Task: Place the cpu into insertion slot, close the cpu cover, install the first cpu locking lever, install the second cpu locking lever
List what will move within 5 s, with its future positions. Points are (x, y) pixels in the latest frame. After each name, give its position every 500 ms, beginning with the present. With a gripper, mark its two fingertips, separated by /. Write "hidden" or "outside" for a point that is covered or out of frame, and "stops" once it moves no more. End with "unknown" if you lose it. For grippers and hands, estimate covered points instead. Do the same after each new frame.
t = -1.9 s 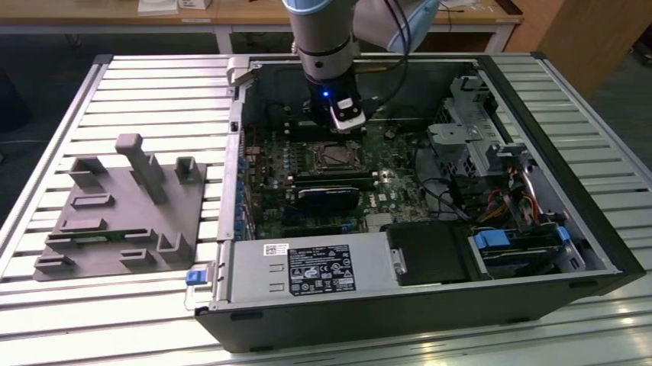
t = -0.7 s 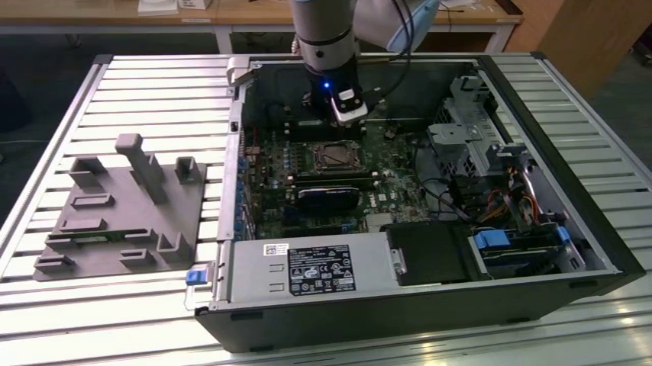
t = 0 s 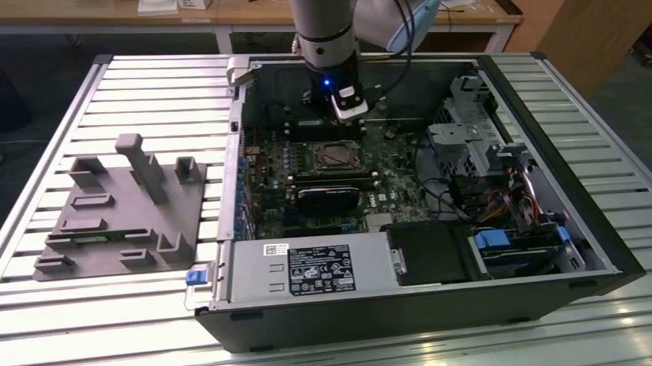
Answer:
gripper: (344, 137)/(344, 137) (341, 138)/(340, 138) (339, 140)/(339, 140) (339, 143)/(339, 143) (339, 147)/(339, 147) (340, 152)/(340, 152) (340, 156)/(340, 156) (341, 158)/(340, 158) (341, 156)/(341, 156) (342, 147)/(341, 147) (342, 147)/(341, 147)

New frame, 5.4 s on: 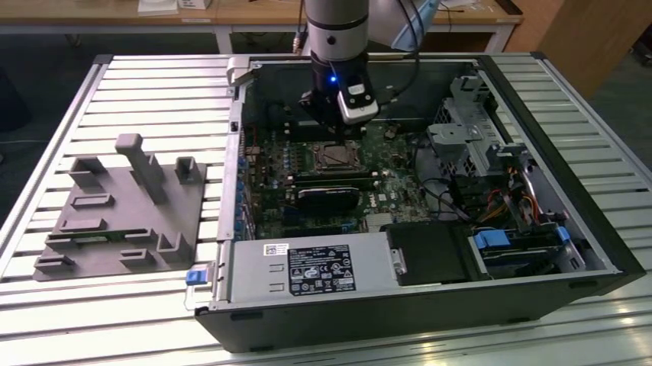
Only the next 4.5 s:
gripper: (342, 148)/(341, 147) (342, 149)/(342, 149) (343, 151)/(342, 151) (343, 153)/(343, 153) (343, 156)/(343, 156) (344, 159)/(344, 159) (345, 162)/(344, 162) stops

